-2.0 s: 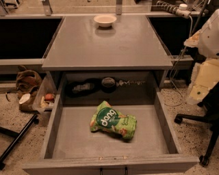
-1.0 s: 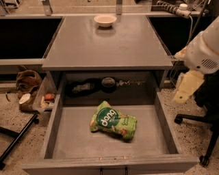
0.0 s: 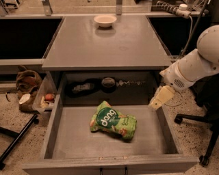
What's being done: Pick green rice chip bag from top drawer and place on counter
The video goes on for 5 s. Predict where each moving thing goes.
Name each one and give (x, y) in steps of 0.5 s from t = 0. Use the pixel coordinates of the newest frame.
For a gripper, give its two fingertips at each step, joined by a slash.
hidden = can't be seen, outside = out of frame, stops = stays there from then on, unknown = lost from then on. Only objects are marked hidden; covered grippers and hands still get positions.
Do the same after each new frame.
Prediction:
green rice chip bag: (114, 121) (114, 121) (114, 121) (114, 121) (114, 121) (114, 121) (114, 121) (110, 121) (108, 122) (106, 122) (108, 114)
robot gripper: (151, 109)/(159, 73) (149, 122)/(159, 90) (144, 136)/(153, 106) (137, 142)/(145, 110) (133, 142)/(141, 111) (126, 143)/(131, 112) (120, 145)/(124, 111) (113, 144)/(120, 110) (110, 140)/(117, 112) (109, 134)/(115, 115) (111, 121)/(115, 106)

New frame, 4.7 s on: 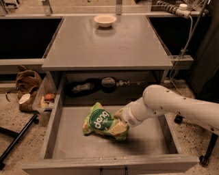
green rice chip bag: (106, 123) (109, 109) (111, 95) (115, 81) (116, 67) (116, 55) (116, 45) (118, 44) (117, 52) stops
robot gripper: (109, 132)/(114, 116) (112, 115)/(116, 101) (115, 99)/(118, 86) (117, 80)/(120, 70) (114, 62)/(116, 52) (111, 48)/(113, 38) (112, 37)/(114, 29) (114, 36)/(116, 29) (116, 47)/(119, 40) (116, 47)/(119, 39) (114, 50)/(119, 39)

